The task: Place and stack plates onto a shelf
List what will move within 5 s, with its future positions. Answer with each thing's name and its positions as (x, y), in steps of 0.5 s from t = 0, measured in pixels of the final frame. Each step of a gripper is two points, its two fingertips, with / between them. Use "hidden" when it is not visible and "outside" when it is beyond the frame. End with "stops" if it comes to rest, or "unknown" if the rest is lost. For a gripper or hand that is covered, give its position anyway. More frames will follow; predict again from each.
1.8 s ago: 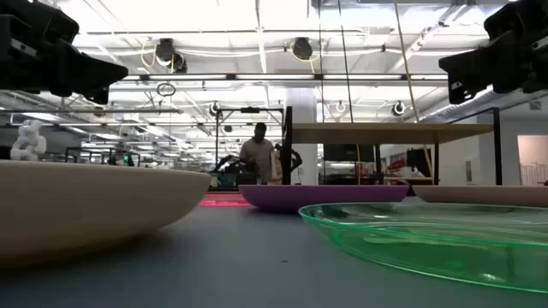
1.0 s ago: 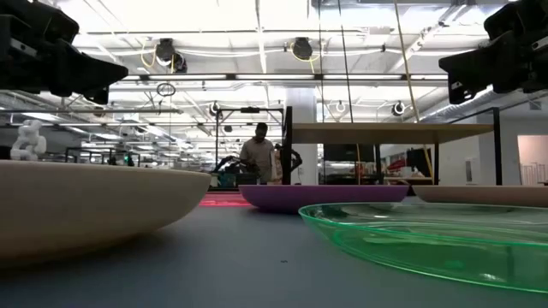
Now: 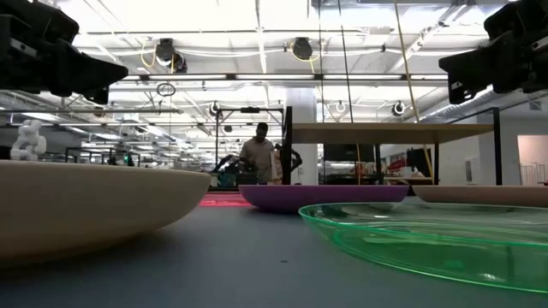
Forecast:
robot's left gripper: (127, 74)/(126, 73) (127, 74)/(126, 73) (127, 74)/(126, 73) (127, 73)/(126, 73) (127, 74)/(126, 73) (127, 74)/(126, 73) (128, 68)/(126, 67) (129, 46)/(127, 45) outside outside outside
robot's right gripper: (441, 77)/(441, 77) (441, 77)/(441, 77) (441, 77)/(441, 77) (428, 48)/(428, 48) outside outside outside outside (377, 19)/(377, 19) (399, 41)/(399, 41) (446, 110)/(446, 110)

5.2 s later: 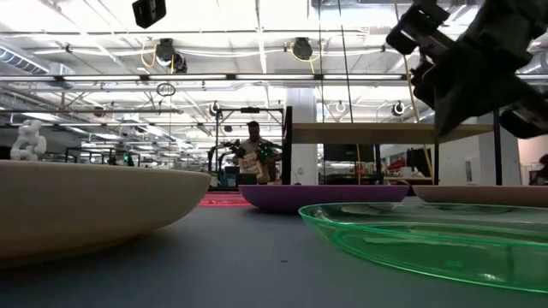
tan plate: (488, 196) (488, 196) (488, 196) (488, 196) (488, 196) (495, 196) (500, 184) (501, 155) (491, 118) (472, 78) (448, 42)
robot's right gripper: (437, 130)/(437, 130) (473, 125)/(473, 125) (525, 128)/(527, 129) (511, 156)/(533, 165) (522, 195)/(526, 197) (531, 212)/(531, 211) (529, 188)/(529, 189) (504, 130)/(504, 130) (471, 69)/(471, 69) (439, 18)/(439, 18) outside

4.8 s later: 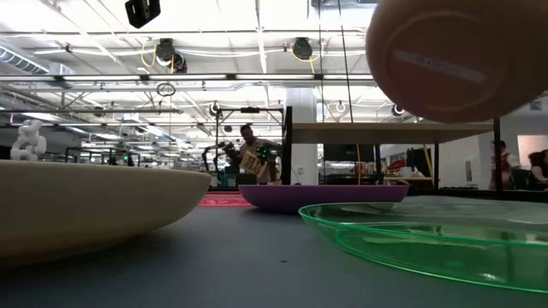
tan plate: (461, 53) (430, 27) (404, 23) (372, 29) (357, 50) (345, 76) (334, 101) (337, 114) (334, 116) stops
robot's left gripper: outside outside outside outside (199, 3)/(199, 1) (192, 18)/(193, 16) (190, 40)/(191, 39) (187, 52)/(187, 50) (189, 57)/(190, 56) (189, 58)/(190, 57) (175, 71)/(176, 70)
robot's right gripper: outside outside outside outside (358, 19)/(358, 19) (358, 54)/(358, 54) (360, 98)/(360, 98) (361, 115)/(361, 115) (357, 118)/(357, 118) (348, 115)/(344, 114) (356, 74)/(354, 73)

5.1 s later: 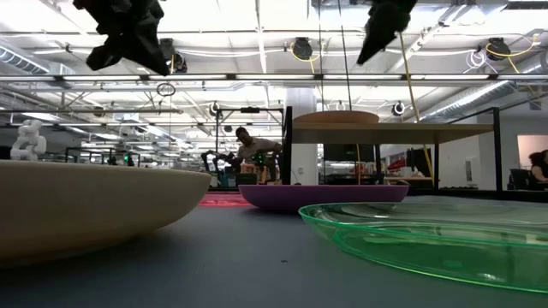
robot's left gripper: (169, 77)/(170, 76) (111, 91)/(112, 89) (66, 135)/(73, 125) (38, 176)/(40, 170) (66, 179)/(61, 176) (79, 180)/(71, 176) (66, 188)/(47, 184) (69, 183)/(47, 181) (61, 195)/(38, 194) (76, 184)/(55, 183) (95, 200)/(78, 200)
robot's right gripper: (359, 64)/(359, 64) (361, 36)/(363, 42) (363, 20)/(365, 29) (370, 23)/(372, 32) (367, 15)/(369, 25) (367, 15)/(369, 25) (366, 17)/(368, 27) (365, 19)/(367, 28) (355, 13)/(357, 22) stops

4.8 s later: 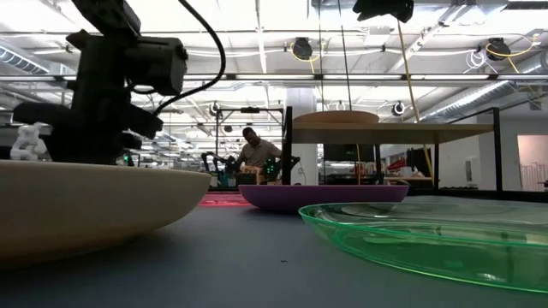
translucent blue plate: hidden hidden hidden hidden hidden hidden (181, 106) (228, 61) (266, 21) (274, 0) (324, 30)
robot's left gripper: (89, 195)/(70, 195) (90, 210)/(73, 209) (84, 208)/(82, 207) (99, 190)/(99, 190) (101, 170)/(101, 170) (121, 150)/(121, 150) (164, 103)/(164, 103) (208, 63)/(208, 63) (230, 41)/(230, 41) (250, 13)/(250, 13) (279, 50)/(279, 50)
robot's right gripper: (356, 13)/(357, 21) (356, 12)/(357, 21) (356, 13)/(357, 21) (356, 13)/(357, 22) (352, 10)/(355, 20) outside/(347, 10) (352, 9)/(361, 25) (357, 6)/(368, 24) outside outside outside

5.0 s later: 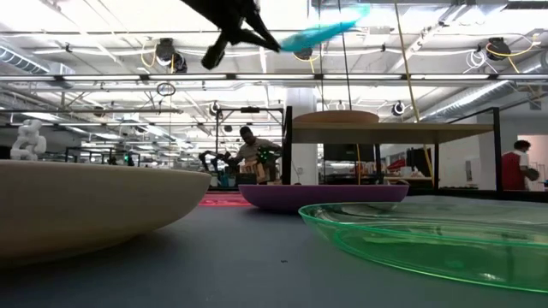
translucent blue plate: (324, 30) (324, 39) (324, 44) (326, 41) (330, 33) (332, 19) (343, 15) (360, 17) (376, 51) (392, 92) (413, 74)
robot's left gripper: (279, 50)/(279, 50) (282, 60)/(282, 60) (281, 62)/(281, 62) (281, 62)/(281, 62) (285, 55)/(291, 45) (270, 33)/(280, 13) (254, 28)/(263, 9) (250, 36)/(259, 17) (246, 41)/(255, 22) stops
robot's right gripper: outside outside/(362, 10) (351, 21)/(356, 29) (356, 25)/(357, 26) (357, 24)/(357, 24) (362, 15)/(362, 15) (376, 4)/(376, 4) (391, 12)/(391, 12) (421, 56)/(421, 56) (422, 92)/(422, 92) (440, 77)/(440, 77)

